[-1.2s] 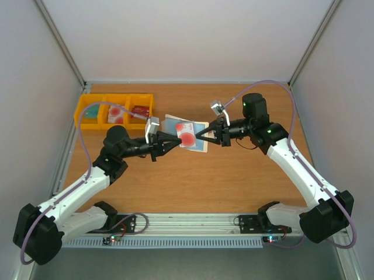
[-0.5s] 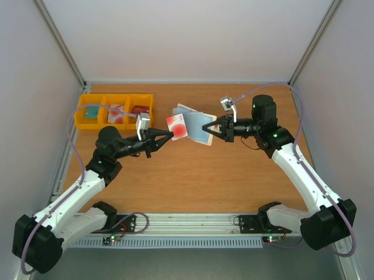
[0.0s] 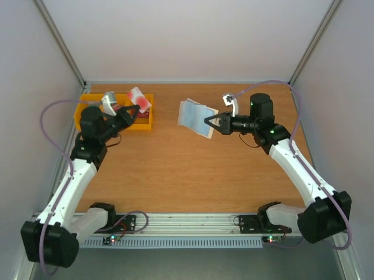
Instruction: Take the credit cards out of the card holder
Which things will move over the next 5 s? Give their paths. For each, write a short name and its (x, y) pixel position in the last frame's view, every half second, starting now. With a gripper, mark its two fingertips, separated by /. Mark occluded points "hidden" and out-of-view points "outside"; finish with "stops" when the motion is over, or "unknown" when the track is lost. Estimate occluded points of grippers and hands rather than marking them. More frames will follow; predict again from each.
light blue card holder: (197, 118) (198, 118) (190, 113) (189, 110) (187, 114) (185, 130) (185, 164) (189, 169) stops
white card with red circles: (139, 100) (107, 103) (116, 106) (116, 111) stops
robot's left gripper: (138, 106)/(138, 106) (107, 106)/(107, 106) (114, 101)/(114, 101) (119, 104)/(119, 104) (116, 114)/(122, 100) (108, 108)/(116, 91) (108, 127)/(116, 110) (107, 130)/(119, 117) (96, 130)/(117, 127) (103, 138)/(124, 138) (111, 132)/(131, 132)
robot's right gripper: (206, 120)/(206, 119) (205, 119)/(206, 118) (197, 112)/(197, 111) (196, 110)/(197, 110) (196, 111)/(197, 111) (193, 119)/(193, 119) (189, 159)/(192, 160) (233, 133)/(252, 132) (255, 129)/(278, 128) (250, 141)/(271, 138) (245, 136)/(266, 131)

